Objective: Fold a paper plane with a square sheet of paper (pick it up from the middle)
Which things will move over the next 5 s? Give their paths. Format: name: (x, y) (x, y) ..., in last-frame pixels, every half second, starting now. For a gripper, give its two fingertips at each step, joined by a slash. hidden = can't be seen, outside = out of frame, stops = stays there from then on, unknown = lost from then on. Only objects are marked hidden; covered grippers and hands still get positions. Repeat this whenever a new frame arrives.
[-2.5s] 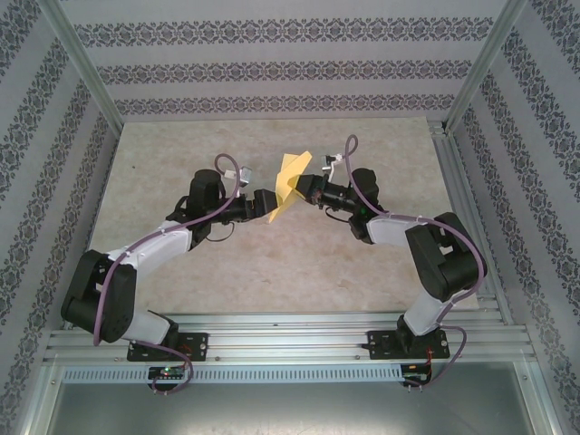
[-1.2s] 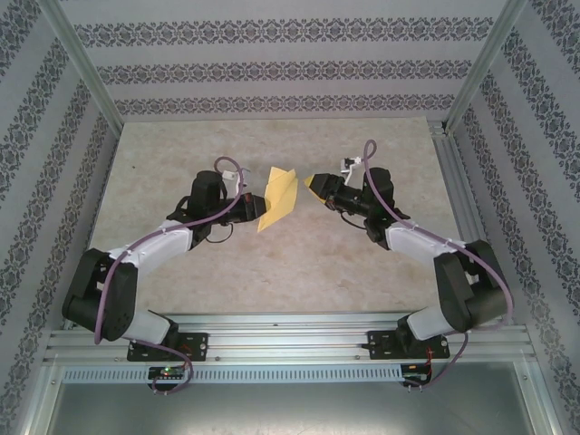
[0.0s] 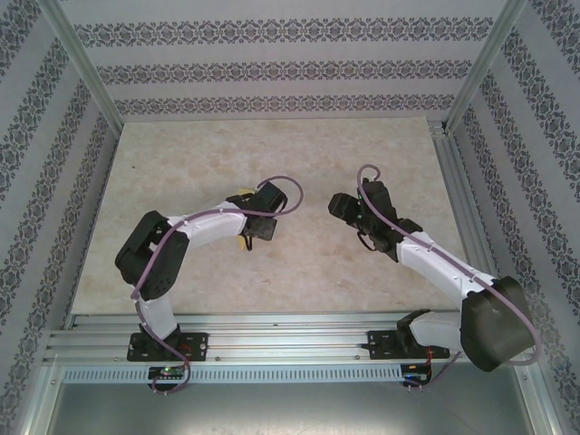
yellow folded paper: (245, 216) (244, 219) (244, 220) (245, 219) (249, 219) (257, 219) stops
robot's left gripper: (249, 225)/(265, 230) (206, 220)/(233, 213) (191, 235)/(214, 218) (196, 234)/(218, 217) (218, 235)/(235, 222) (237, 230)/(248, 223) (243, 229)/(252, 223) (247, 228)/(252, 225) (251, 225)/(251, 225) (255, 225)/(255, 225) (253, 230)/(254, 229)
robot's right gripper: (334, 203)/(351, 212) (275, 204)/(289, 206) (229, 219)/(237, 219) (240, 227)/(248, 227) (247, 229)/(254, 230) (256, 233)/(262, 234) (256, 233)/(262, 234) (257, 233)/(262, 234) (262, 218)/(275, 217) (271, 236)/(299, 225) (262, 245)/(280, 233)

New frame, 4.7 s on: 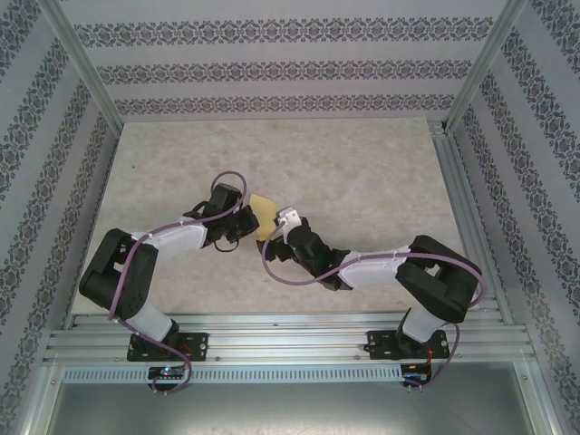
yellow folded paper: (263, 217) (261, 219) (260, 219) (261, 220) (263, 222) (263, 223) (264, 223) (268, 224) (272, 225) stops
robot's left gripper: (256, 226)/(256, 226) (253, 230)/(254, 230) (254, 228)/(255, 228) (252, 228)/(257, 224) (255, 228)/(256, 227) (257, 228)/(258, 227) (257, 227)/(259, 226) (241, 224)/(255, 216) (240, 223)/(256, 215) (254, 223)/(264, 219) (258, 228)/(265, 225)
robot's right gripper: (261, 239)/(287, 225) (257, 242)/(274, 230) (257, 244)/(269, 236) (264, 244)/(267, 242) (265, 245)/(269, 241) (260, 236)/(268, 230) (261, 236)/(266, 233) (269, 229)/(269, 229) (273, 229)/(273, 229) (270, 234)/(272, 234) (273, 234)/(273, 234)

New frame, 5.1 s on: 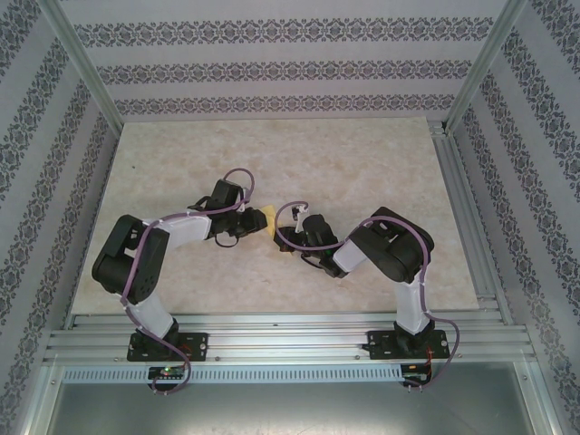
robot's left gripper: (259, 228)/(265, 225) (263, 227)/(269, 225) (265, 225)/(271, 223) (266, 224)/(273, 222) (271, 218)/(276, 216) (277, 221)/(281, 220) stops
robot's right gripper: (273, 234)/(273, 234) (272, 233)/(274, 233) (273, 231)/(277, 232) (282, 230)/(283, 230) (283, 229)/(283, 229) (284, 228)/(284, 228) (284, 228)/(284, 228) (284, 227)/(284, 227) (286, 226)/(288, 228) (287, 229)/(292, 232) (286, 230)/(292, 233)

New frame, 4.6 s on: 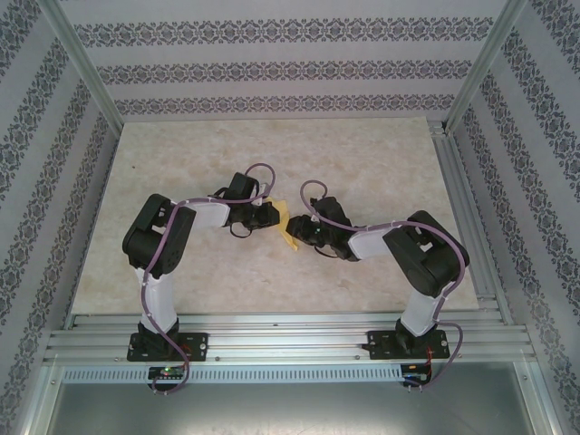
robot's right gripper: (287, 228)/(292, 231) (285, 231)/(291, 233) (279, 233)/(286, 235) (277, 237)/(285, 238) (280, 239)/(281, 239) (281, 232)/(288, 233) (281, 234)/(289, 234) (279, 238)/(287, 238) stops

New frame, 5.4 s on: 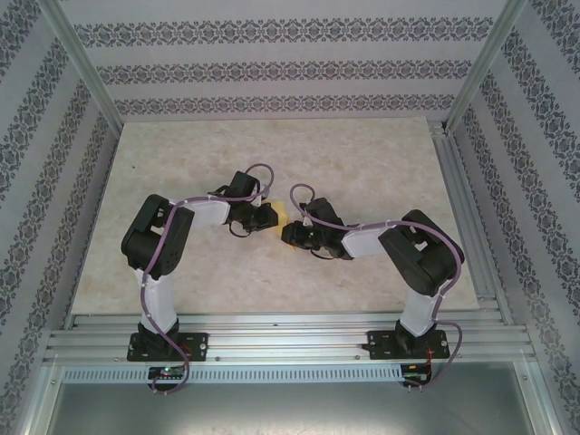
robot's right gripper: (281, 237)/(285, 238) (286, 242)/(287, 243) (284, 244)/(287, 245) (284, 247)/(287, 247) (286, 251)/(287, 251) (286, 232)/(290, 234) (280, 239)/(282, 239) (281, 242)/(283, 242) (280, 244)/(283, 244) (283, 248)/(286, 248) (284, 249)/(287, 250)

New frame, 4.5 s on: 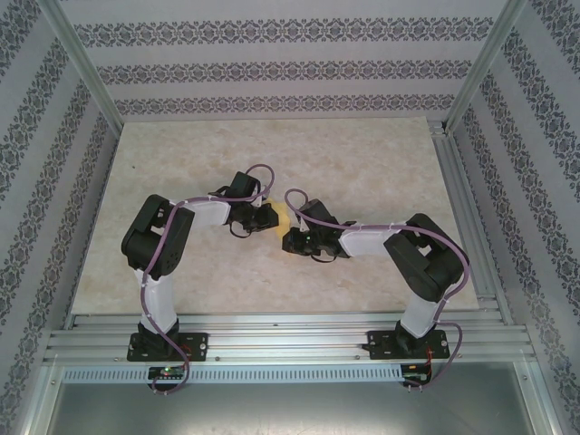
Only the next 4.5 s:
robot's right gripper: (283, 248)/(286, 248) (284, 249)/(287, 250) (283, 250)/(286, 250) (284, 254)/(288, 254) (285, 257)/(289, 257) (287, 244)/(291, 245) (280, 238)/(283, 238) (284, 243)/(286, 244) (278, 236)/(280, 236) (280, 245)/(281, 245)

